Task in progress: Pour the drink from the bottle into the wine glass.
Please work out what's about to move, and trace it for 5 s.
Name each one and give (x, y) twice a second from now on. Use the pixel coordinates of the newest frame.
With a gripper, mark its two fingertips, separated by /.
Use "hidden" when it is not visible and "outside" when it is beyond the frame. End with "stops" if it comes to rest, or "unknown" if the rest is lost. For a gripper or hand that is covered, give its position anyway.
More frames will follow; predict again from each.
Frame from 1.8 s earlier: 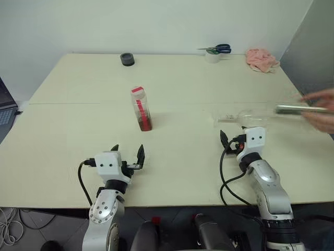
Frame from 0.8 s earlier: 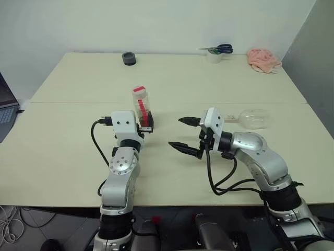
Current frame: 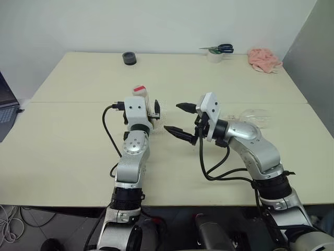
clear bottle with red tape: (143, 108) (141, 109) (137, 108) (159, 117) (173, 122) (176, 123) (187, 140) (193, 147) (193, 137) (193, 130) (195, 135)
white bottle cap with red stripe: (139, 90) (137, 90) (132, 90) (157, 100) (174, 104) (178, 106) (189, 121) (197, 127) (196, 118) (195, 111) (199, 117)
left gripper: (131, 100)/(156, 99) (132, 98)/(149, 97) (127, 97)/(142, 96) (152, 105)/(167, 110) (168, 109)/(183, 118) (172, 110)/(186, 120) (187, 124)/(198, 138) (197, 129)/(205, 146) (193, 121)/(203, 137) (191, 115)/(202, 130) (196, 120)/(206, 135)
right gripper: (164, 127)/(176, 105) (166, 127)/(178, 106) (169, 119)/(181, 98) (162, 106)/(178, 88) (162, 105)/(175, 90) (166, 108)/(175, 97) (180, 126)/(182, 113) (190, 140)/(188, 120) (187, 128)/(195, 108) (185, 117)/(203, 101) (191, 125)/(201, 108)

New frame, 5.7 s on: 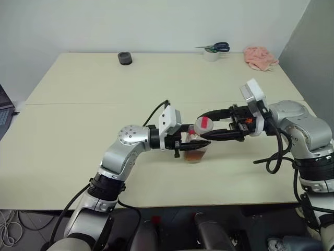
clear bottle with red tape: (197, 142) (195, 136) (194, 132) (191, 131) (191, 130) (190, 129) (189, 129) (188, 128) (189, 127) (189, 126) (187, 124)
white bottle cap with red stripe: (204, 124) (200, 118) (198, 113) (196, 113) (195, 112) (194, 111) (193, 110) (192, 109) (192, 107) (192, 106) (190, 105)
left gripper: (203, 126)/(211, 142) (197, 120)/(207, 135) (193, 117)/(205, 131) (191, 116)/(204, 130) (190, 115)/(202, 129) (189, 114)/(202, 128) (189, 113)/(201, 127) (188, 112)/(200, 126) (189, 111)/(201, 124) (188, 110)/(201, 123) (186, 109)/(198, 122)
right gripper: (200, 135)/(198, 118) (189, 127)/(197, 107) (181, 114)/(199, 98) (185, 109)/(195, 100) (182, 112)/(198, 100) (184, 116)/(199, 101) (188, 122)/(198, 102) (191, 127)/(197, 103) (180, 114)/(192, 94) (177, 110)/(192, 92) (182, 111)/(195, 95)

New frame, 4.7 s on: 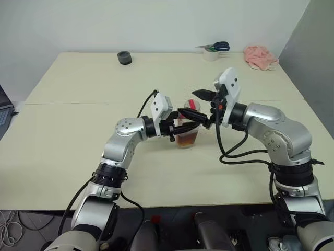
clear bottle with red tape: (188, 125) (186, 124) (185, 124) (185, 124) (187, 122) (186, 123) (184, 123) (184, 118) (172, 110) (133, 102) (101, 107)
white bottle cap with red stripe: (192, 106) (189, 105) (188, 105) (189, 104) (190, 102) (197, 94) (225, 103) (253, 137) (253, 143) (254, 143) (258, 146)
clear wine glass: hidden hidden (242, 118) hidden hidden hidden (243, 118) (245, 118) (244, 117) (245, 118) (249, 119)
left gripper: (188, 110)/(200, 123) (186, 109)/(197, 122) (185, 108)/(196, 122) (185, 108)/(197, 122) (186, 107)/(198, 121) (185, 108)/(198, 121) (184, 108)/(196, 120) (184, 103)/(196, 116) (169, 96)/(183, 105) (123, 89)/(140, 92) (89, 93)/(109, 95)
right gripper: (177, 109)/(192, 93) (184, 113)/(196, 96) (184, 113)/(196, 96) (180, 110)/(193, 93) (182, 108)/(193, 94) (189, 99)/(199, 88) (217, 106)/(228, 99) (243, 138)/(258, 133) (227, 136)/(244, 123) (184, 117)/(199, 98) (148, 112)/(164, 95)

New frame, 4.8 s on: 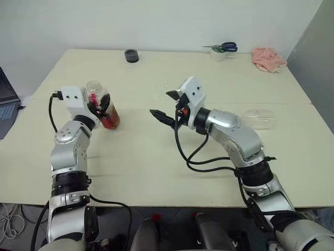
clear bottle with red tape: (103, 106) (99, 109) (100, 110) (99, 112) (94, 113) stops
white bottle cap with red stripe: (258, 146) (257, 145) hidden hidden hidden hidden hidden hidden (253, 144) stops
clear wine glass: (249, 119) (248, 119) (248, 119) (247, 119) (244, 118) (244, 118) (242, 117) (241, 101) (161, 91) (161, 111) (165, 108)
left gripper: (91, 92)/(109, 94) (87, 96)/(108, 97) (87, 117)/(109, 119) (100, 134)/(122, 140) (154, 127)/(169, 140) (160, 131)/(173, 149) (159, 132)/(171, 150) (151, 133)/(166, 149) (125, 144)/(144, 157) (117, 146)/(138, 159) (117, 144)/(138, 157)
right gripper: (150, 110)/(166, 93) (146, 115)/(162, 97) (166, 115)/(181, 99) (191, 118)/(205, 108) (215, 120)/(225, 125) (222, 112)/(229, 127) (225, 104)/(226, 121) (223, 105)/(232, 101) (156, 104)/(166, 103) (159, 120)/(167, 119) (157, 126)/(168, 118)

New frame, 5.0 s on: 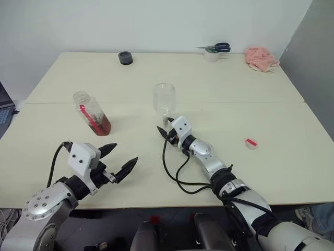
clear bottle with red tape: (93, 114) (94, 113) (94, 113) (94, 113) (94, 113) (94, 113) (103, 101) (134, 58) (147, 69) (147, 68) (148, 64)
white bottle cap with red stripe: (251, 143) (253, 144) (252, 144) (252, 144) (252, 144) (253, 144) (255, 145) (264, 150) hidden (258, 146) (258, 146)
clear wine glass: (165, 108) (165, 111) (165, 110) (165, 110) (165, 110) (165, 110) (167, 110) (175, 110) (169, 110) stops
left gripper: (117, 144)/(138, 157) (99, 151)/(122, 158) (75, 138)/(103, 139) (72, 119)/(100, 121) (73, 110)/(101, 111) (78, 101)/(106, 102) (91, 88)/(112, 90) (130, 48)/(148, 53) (160, 58)/(164, 75) (163, 62)/(159, 80) (165, 59)/(158, 77)
right gripper: (157, 126)/(168, 118) (165, 138)/(177, 121) (187, 116)/(193, 92) (167, 98)/(171, 67) (162, 95)/(166, 65) (160, 97)/(165, 67) (170, 96)/(179, 68) (208, 111)/(224, 90) (211, 127)/(228, 105) (213, 123)/(230, 101) (212, 121)/(229, 100)

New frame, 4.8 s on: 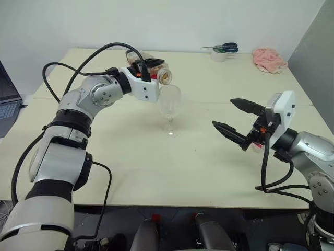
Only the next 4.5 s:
clear bottle with red tape: (148, 65) (148, 61) (149, 58) (148, 54) (147, 54) (131, 58) (101, 87) (97, 108) (98, 111) (101, 110)
left gripper: (164, 61)/(158, 78) (165, 57)/(158, 75) (166, 54)/(158, 72) (165, 50)/(157, 69) (163, 47)/(156, 66) (135, 48)/(143, 60) (90, 74)/(109, 76) (83, 94)/(108, 95) (75, 103)/(101, 106) (59, 105)/(86, 111)
right gripper: (212, 121)/(230, 100) (212, 121)/(229, 99) (211, 120)/(228, 99) (211, 119)/(228, 98) (210, 119)/(227, 98) (196, 103)/(213, 76) (162, 101)/(174, 71) (147, 110)/(158, 81) (152, 111)/(162, 82) (170, 111)/(177, 83)

